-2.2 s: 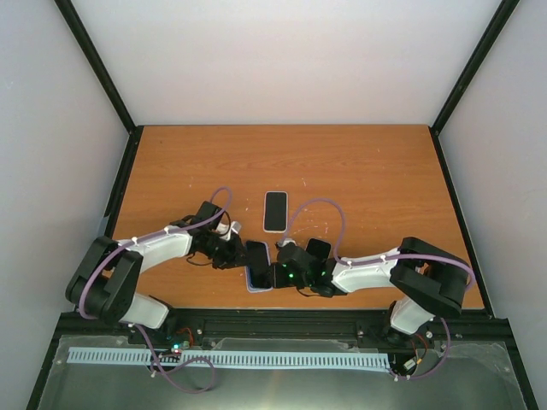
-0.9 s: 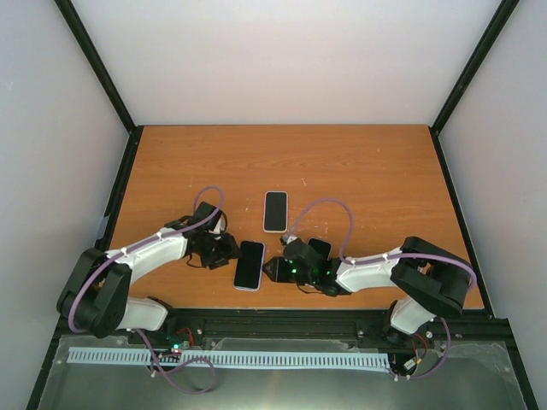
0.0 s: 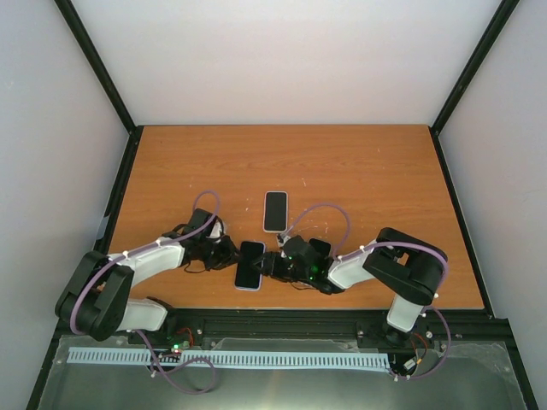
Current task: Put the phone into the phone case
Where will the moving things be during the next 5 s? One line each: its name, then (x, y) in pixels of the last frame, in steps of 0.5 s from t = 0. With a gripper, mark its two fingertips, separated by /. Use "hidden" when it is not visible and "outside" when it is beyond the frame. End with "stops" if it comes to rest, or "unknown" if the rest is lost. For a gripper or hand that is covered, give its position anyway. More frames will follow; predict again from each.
black phone: (250, 265) (251, 266) (252, 268) (258, 259) (263, 252) (262, 250) (260, 250) (258, 250) (258, 249) (259, 245) (260, 222)
lavender phone case: (250, 266) (251, 267) (253, 269) (259, 259) (263, 252) (262, 250) (260, 250) (258, 250) (258, 249) (259, 245) (260, 222)
robot's left gripper: (238, 261)/(244, 257) (237, 265)/(245, 260) (240, 270)/(248, 264) (234, 250)/(245, 240) (239, 227)/(243, 224) (243, 227)/(242, 227) (244, 227)/(243, 227) (243, 226)/(243, 225) (242, 225)/(243, 224) (242, 225)/(243, 223) (243, 242)/(245, 238)
robot's right gripper: (250, 264)/(261, 268) (249, 260)/(258, 264) (250, 266)/(254, 269) (261, 258)/(262, 259) (265, 249)/(266, 249) (264, 250)/(263, 249) (260, 249)/(260, 249) (259, 248)/(259, 248) (260, 248)/(259, 248) (260, 241)/(260, 242) (262, 217)/(262, 218)

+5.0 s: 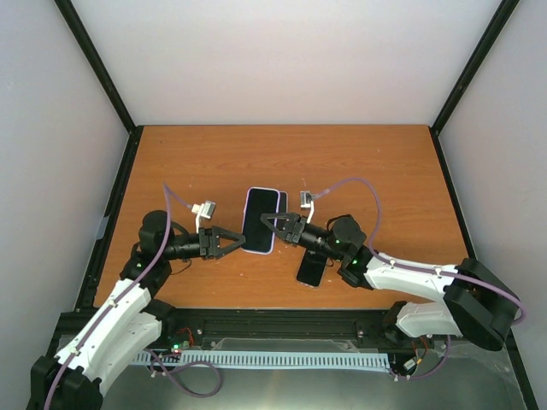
black phone: (260, 220) (260, 220) (257, 227) (256, 238) (256, 239) (256, 237) (255, 239) (249, 244) (244, 253) (242, 259) (241, 260)
lavender phone case: (260, 220) (260, 220) (257, 227) (256, 238) (256, 239) (256, 238) (255, 239) (249, 244) (244, 253) (242, 259) (241, 261)
robot's left gripper: (243, 242)/(245, 239) (244, 239)/(245, 238) (240, 233)/(243, 231) (244, 221)/(245, 221) (243, 221)/(244, 220) (243, 221)/(244, 220) (243, 223)/(244, 222) (235, 228)/(237, 227) (233, 240)/(235, 239) (229, 248)/(236, 242) (211, 227)/(232, 215)
robot's right gripper: (262, 216)/(262, 217) (260, 216)/(261, 217) (258, 223)/(258, 224) (256, 236)/(257, 237) (260, 246)/(262, 247) (267, 258)/(267, 258) (270, 257)/(274, 260) (287, 250)/(299, 252) (292, 250)/(307, 252) (294, 247)/(313, 249) (305, 237)/(329, 240)

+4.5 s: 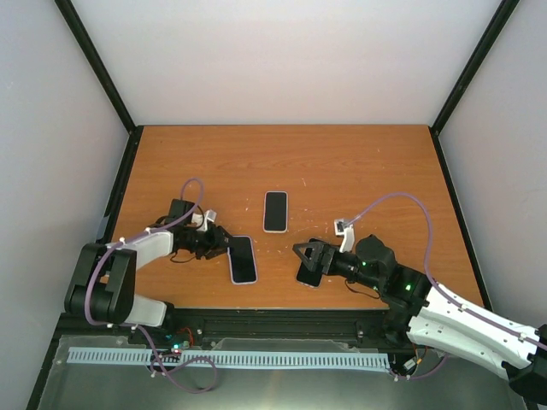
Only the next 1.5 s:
robot's left gripper: (228, 248)/(236, 241) (210, 226)/(231, 214) (199, 206)/(221, 201) (195, 205)/(215, 204)
robot's right gripper: (295, 246)/(313, 248) (305, 236)/(330, 239) (318, 220)/(345, 224) (329, 218)/(356, 223)

